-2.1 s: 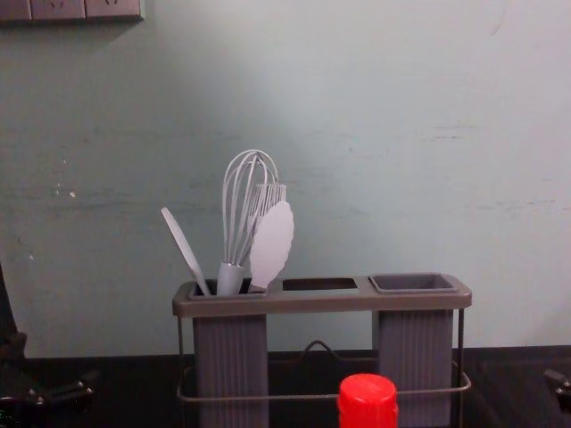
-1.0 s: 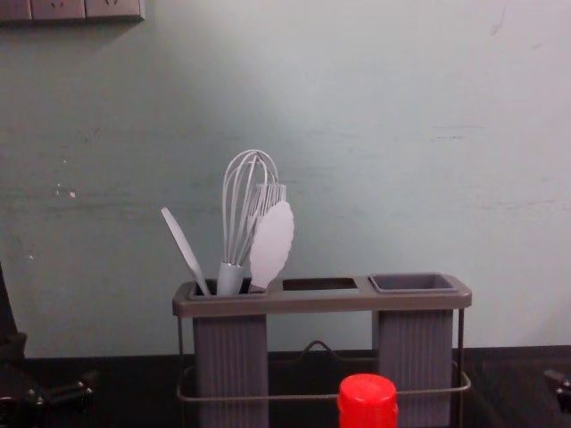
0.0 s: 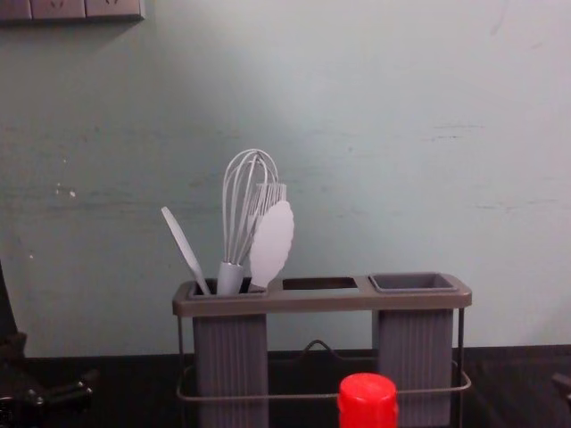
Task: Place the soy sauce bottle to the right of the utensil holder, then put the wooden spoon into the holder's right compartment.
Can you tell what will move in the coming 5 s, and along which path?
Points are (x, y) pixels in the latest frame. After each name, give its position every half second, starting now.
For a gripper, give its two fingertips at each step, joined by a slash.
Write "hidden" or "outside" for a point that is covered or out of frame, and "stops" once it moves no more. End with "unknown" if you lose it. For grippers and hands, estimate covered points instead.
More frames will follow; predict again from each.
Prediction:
soy sauce bottle with red cap: (368, 403) (368, 403) (368, 403) (368, 403) (368, 403) (368, 403) (368, 403) (368, 403) (371, 398) (413, 370) (481, 382)
right gripper: (556, 381)/(569, 347) (564, 395)/(569, 359) (546, 398)/(569, 364) (469, 421)/(546, 367) (393, 426)/(468, 385) (346, 422)/(427, 379) (299, 416)/(386, 372) (310, 412)/(375, 379) (325, 400)/(385, 374) (368, 333)/(428, 317) (456, 320)/(493, 307)

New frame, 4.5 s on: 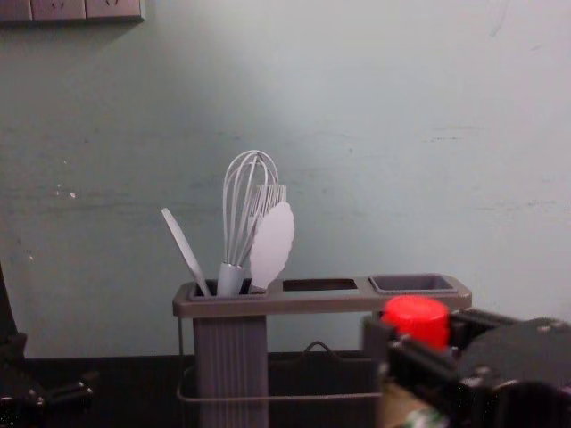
soy sauce bottle with red cap: (413, 370) (481, 382) (549, 394) (557, 381) (551, 368) (540, 361) (525, 359) (515, 359) (506, 362) (502, 367) (500, 370)
right gripper: (368, 333)/(428, 317) (456, 320)/(493, 307) (544, 307)/(558, 298) (550, 302)/(569, 294) (536, 297)/(569, 290) (519, 288)/(560, 283) (502, 283)/(542, 279) (494, 283)/(534, 280) (484, 286)/(524, 283) (481, 284)/(524, 280) (481, 258)/(535, 249)

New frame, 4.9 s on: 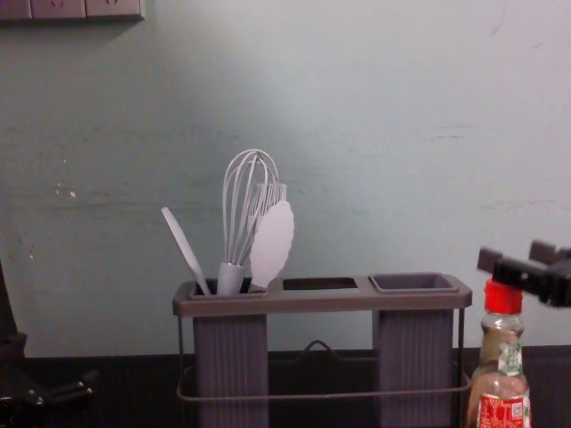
right gripper: (483, 259)/(535, 251) (476, 256)/(536, 243) (469, 253)/(536, 235) (434, 288)/(506, 265) (400, 366)/(479, 333) (381, 390)/(463, 358) (381, 390)/(464, 358) (380, 401)/(463, 366) (394, 420)/(472, 408) outside outside

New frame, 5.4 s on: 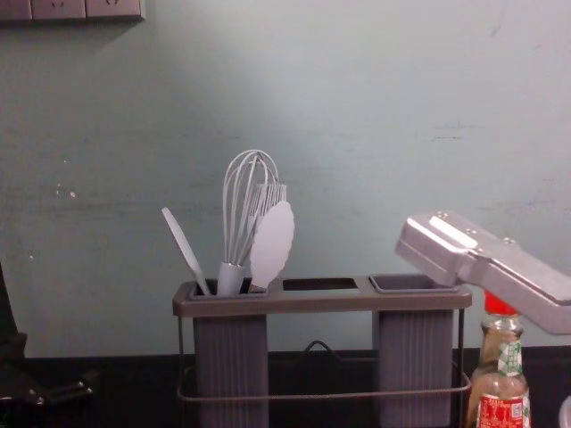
wooden spoon: hidden hidden hidden hidden hidden hidden (485, 383) (530, 321) (539, 290) (541, 267) (534, 253)
right gripper: outside outside outside outside outside outside (434, 410)/(510, 368) (472, 318)/(555, 290) (482, 285)/(565, 260) (483, 253)/(567, 230) (471, 223)/(556, 199)

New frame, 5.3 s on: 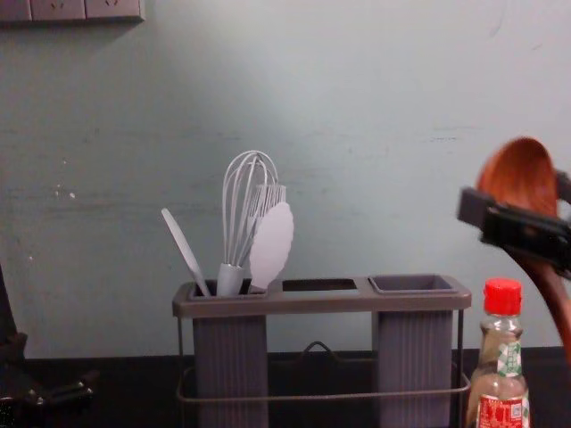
wooden spoon: (530, 245) (463, 182) (411, 132) (406, 165) (402, 198) (402, 234) (404, 252) (398, 265) (390, 276) (385, 284) (385, 284)
right gripper: (464, 204)/(550, 181) (396, 114)/(475, 98) (357, 67)/(427, 56) (356, 100)/(426, 92) (355, 133)/(424, 128) (359, 170)/(427, 165) (361, 189)/(430, 184) (375, 165)/(443, 158) (393, 131)/(460, 122) (451, 98)/(510, 89) (522, 79)/(569, 71)

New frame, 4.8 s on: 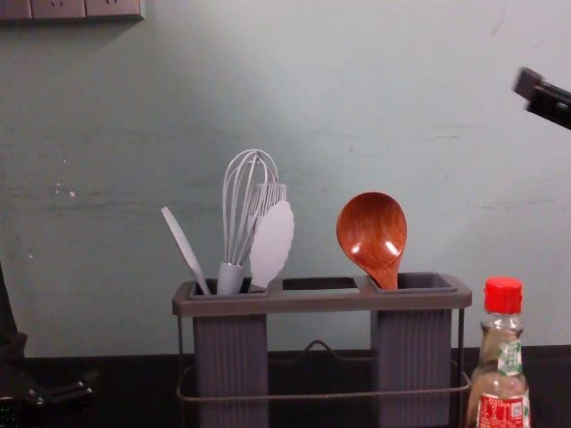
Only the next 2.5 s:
right gripper: (522, 79)/(569, 71) outside outside (562, 325)/(569, 308) stops

